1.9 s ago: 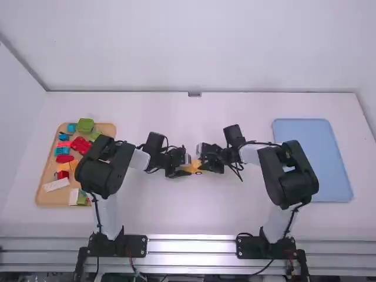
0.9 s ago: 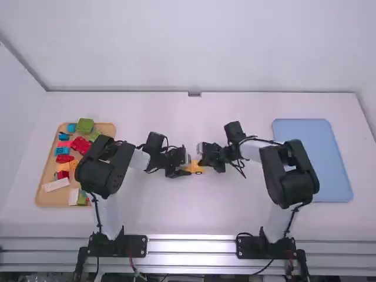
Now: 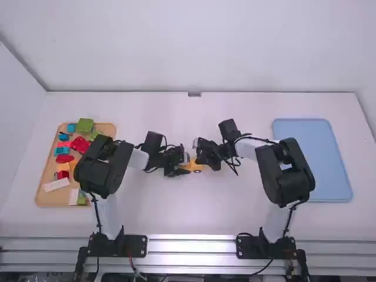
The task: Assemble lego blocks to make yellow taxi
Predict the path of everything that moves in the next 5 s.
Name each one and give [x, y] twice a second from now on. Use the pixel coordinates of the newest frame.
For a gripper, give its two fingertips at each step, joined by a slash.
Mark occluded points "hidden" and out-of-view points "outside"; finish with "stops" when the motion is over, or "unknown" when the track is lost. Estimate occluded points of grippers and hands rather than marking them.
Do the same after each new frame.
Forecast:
robot's left gripper: [189, 159]/[190, 172] [190, 160]/[190, 172] [190, 160]/[191, 173] [190, 157]/[190, 178] [154, 137]/[167, 155] [91, 147]/[118, 141] [41, 156]/[64, 134] [47, 144]/[66, 125] [50, 161]/[67, 142] [53, 170]/[61, 158] [59, 171]/[63, 162]
robot's right gripper: [196, 163]/[196, 163] [197, 164]/[198, 150] [207, 147]/[214, 125] [210, 147]/[224, 129] [211, 143]/[225, 124] [206, 139]/[219, 120] stops

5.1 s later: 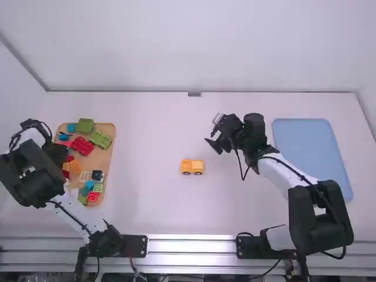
small yellow lego brick: [64, 167] [66, 167] hidden [62, 161] hidden [136, 123] [163, 126] [170, 129] [171, 125] [174, 123] [175, 120]
robot's left gripper: [61, 170]/[64, 162] [65, 170]/[68, 163] [68, 174]/[72, 166] [66, 172]/[69, 166] [59, 150]/[63, 143] [119, 122]/[125, 120] [163, 124]/[166, 129] [172, 129]/[174, 134] [173, 124]/[175, 130] [177, 124]/[179, 130] [178, 122]/[180, 127]
robot's right gripper: [206, 138]/[219, 119] [206, 138]/[219, 119] [206, 138]/[219, 119] [206, 138]/[219, 119] [204, 131]/[220, 113] [193, 119]/[204, 103] [182, 126]/[178, 110] [175, 130]/[171, 119] [173, 129]/[170, 119] [172, 127]/[170, 121] [172, 125]/[171, 119]

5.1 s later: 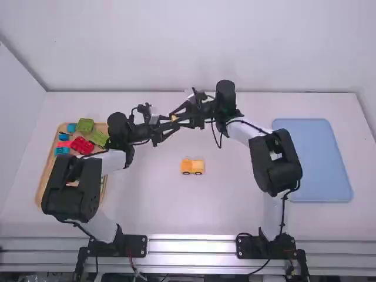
small yellow lego brick: [175, 119] [181, 111] [195, 116] [207, 138] [197, 144] [176, 149] [172, 163] [171, 165] [171, 166] stops
robot's left gripper: [177, 120]/[179, 125] [174, 110]/[182, 130] [167, 124]/[180, 131] [149, 118]/[169, 122] [114, 106]/[142, 109] [84, 137]/[113, 130] [69, 146]/[98, 132] [69, 146]/[98, 132] [69, 146]/[98, 132] [69, 146]/[98, 132] [66, 147]/[95, 131]
robot's right gripper: [172, 123]/[170, 117] [172, 120]/[170, 114] [198, 100]/[201, 98] [199, 131]/[204, 129] [189, 140]/[193, 136] [167, 148]/[170, 142] [165, 164]/[167, 158] [162, 166]/[162, 160] [163, 169]/[163, 163] [165, 175]/[166, 154] [162, 143]/[167, 123]

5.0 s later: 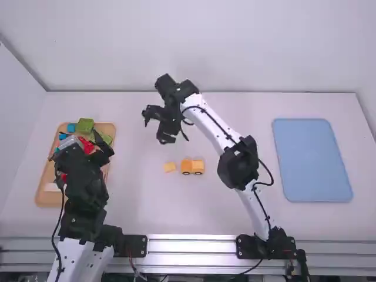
robot's left gripper: [66, 147]/[95, 131] [86, 129]/[114, 120] [108, 113]/[134, 112] [118, 115]/[141, 120] [147, 136]/[159, 156] [150, 138]/[160, 159] [158, 150]/[165, 173] [165, 155]/[170, 175] [168, 157]/[172, 173] [169, 160]/[172, 169] [170, 160]/[172, 166]
robot's right gripper: [162, 143]/[167, 123] [168, 121]/[180, 103] [177, 117]/[192, 101] [183, 120]/[199, 103] [198, 149]/[211, 130] [198, 158]/[205, 137] [208, 166]/[209, 144] [203, 168]/[203, 145] [199, 165]/[199, 142] stops

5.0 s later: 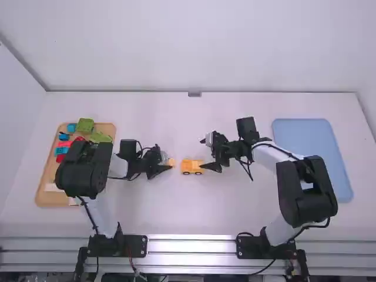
small yellow lego brick: [170, 163] [172, 156] [178, 159] [182, 160] [183, 161] [184, 162] [185, 163] [185, 165] stops
robot's left gripper: [170, 160]/[172, 166] [173, 154]/[174, 160] [182, 156]/[183, 162] [183, 158]/[183, 164] [183, 158]/[183, 164] [183, 158]/[183, 164] [186, 159]/[187, 166] [186, 161]/[187, 168] [187, 164]/[187, 171] stops
robot's right gripper: [200, 165]/[201, 143] [200, 170]/[202, 147] [197, 174]/[199, 153] [191, 178]/[192, 157] [191, 176]/[192, 156] [195, 173]/[196, 155] [195, 171]/[195, 160] [195, 174]/[195, 162] stops

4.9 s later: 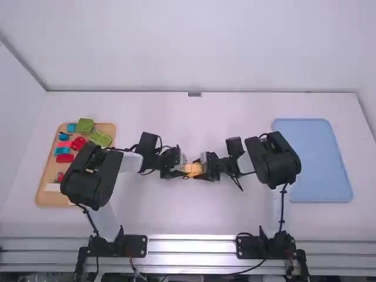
robot's left gripper: [187, 162]/[187, 174] [188, 165]/[188, 171] [188, 164]/[188, 171] [187, 162]/[188, 173] [187, 164]/[188, 171] [187, 165]/[188, 172] [187, 161]/[188, 177] [189, 154]/[190, 174] [187, 163]/[187, 163] [187, 164]/[187, 164] [186, 154]/[187, 161]

